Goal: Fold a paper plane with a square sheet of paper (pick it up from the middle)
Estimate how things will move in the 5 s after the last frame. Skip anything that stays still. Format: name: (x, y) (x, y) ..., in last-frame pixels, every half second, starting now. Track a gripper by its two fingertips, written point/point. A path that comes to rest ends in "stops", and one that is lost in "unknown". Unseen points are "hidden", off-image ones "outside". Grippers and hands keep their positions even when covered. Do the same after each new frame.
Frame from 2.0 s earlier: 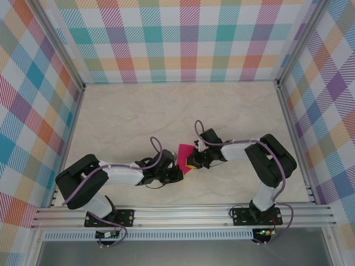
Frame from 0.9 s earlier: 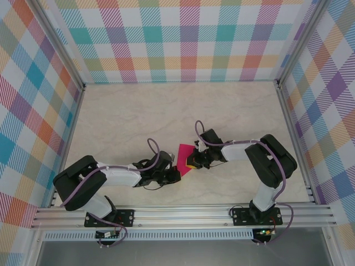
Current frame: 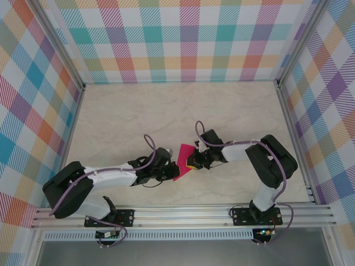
robot's right gripper: (187, 165)/(187, 165) (192, 162)/(192, 162) (199, 151)/(203, 154) (192, 162)/(196, 166) (187, 162)/(191, 164) (189, 165)/(190, 166) (188, 163)/(189, 163) stops

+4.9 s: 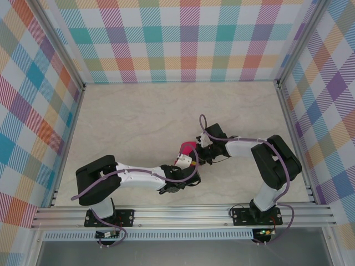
robot's left gripper: (175, 171)/(180, 173) (176, 170)/(178, 171) (177, 174)/(177, 174) (175, 176)/(175, 176) (172, 176)/(172, 176) (171, 177)/(171, 177) (172, 176)/(172, 176) (174, 175)/(174, 175) (176, 175)/(176, 174) stops
robot's right gripper: (187, 162)/(188, 162) (187, 161)/(188, 162) (187, 161)/(191, 163) (194, 155)/(199, 157) (191, 160)/(194, 161) (181, 163)/(183, 163) (179, 160)/(181, 161) (179, 160)/(181, 161) (179, 161)/(181, 162) (181, 158)/(185, 160) (180, 157)/(184, 159)

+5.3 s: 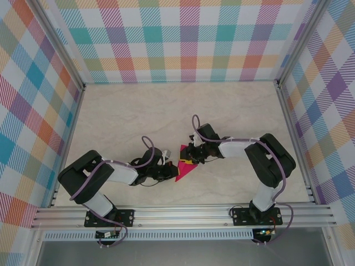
robot's left gripper: (179, 173)/(179, 173) (179, 173)/(179, 173) (179, 173)/(180, 173) (179, 173)/(180, 173) (178, 174)/(180, 173) (178, 175)/(178, 175) (178, 176)/(179, 176) (176, 179)/(176, 179) (172, 181)/(172, 181) (181, 173)/(182, 173) (179, 176)/(179, 176)

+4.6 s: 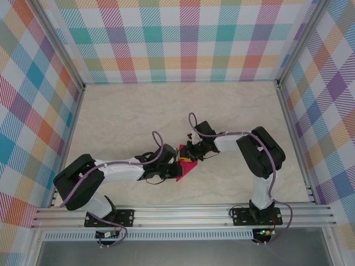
robot's left gripper: (181, 173)/(182, 173) (178, 177)/(178, 177) (178, 180)/(178, 180) (171, 186)/(171, 186) (179, 172)/(179, 171) stops
robot's right gripper: (180, 158)/(182, 159) (180, 158)/(182, 159) (180, 158)/(182, 159) (180, 158)/(182, 159) (180, 158)/(182, 159) (180, 158)/(182, 159) (186, 146)/(187, 146) (182, 159)/(182, 159) (185, 155)/(185, 156) (187, 147)/(188, 147) (191, 142)/(192, 142)

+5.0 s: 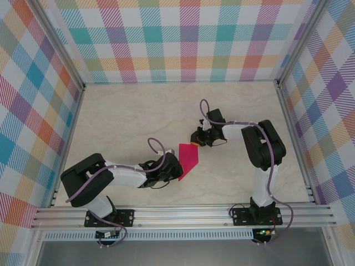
robot's left gripper: (180, 172)/(180, 172) (180, 172)/(180, 172) (181, 171)/(181, 171) (172, 177)/(173, 177) (185, 165)/(186, 164) (183, 171)/(185, 170) (182, 170)/(184, 169) (181, 174)/(183, 174) (181, 177)/(184, 176) (178, 184)/(181, 183) (172, 178)/(175, 177)
robot's right gripper: (191, 141)/(192, 142) (194, 134)/(195, 134) (184, 155)/(185, 155) (185, 156)/(185, 156) (185, 156)/(185, 156) (184, 156)/(185, 156) (184, 156)/(185, 156) (184, 156)/(185, 156) (184, 156)/(185, 157) (184, 156)/(185, 157) (186, 158)/(188, 159)

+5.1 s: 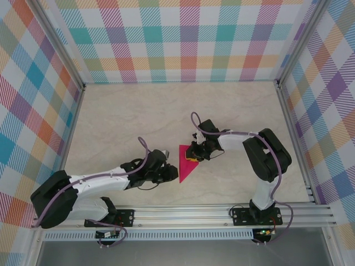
robot's left gripper: (174, 175)/(177, 174) (182, 169)/(182, 168) (180, 169)/(180, 169) stops
robot's right gripper: (186, 158)/(188, 159) (186, 156)/(188, 157) (184, 150)/(186, 150) (185, 151)/(187, 152) (189, 147)/(191, 148) (193, 140)/(197, 142) (195, 155)/(201, 158) (193, 159)/(199, 161) (193, 159)/(199, 162) (189, 158)/(195, 161) (186, 160)/(192, 163)

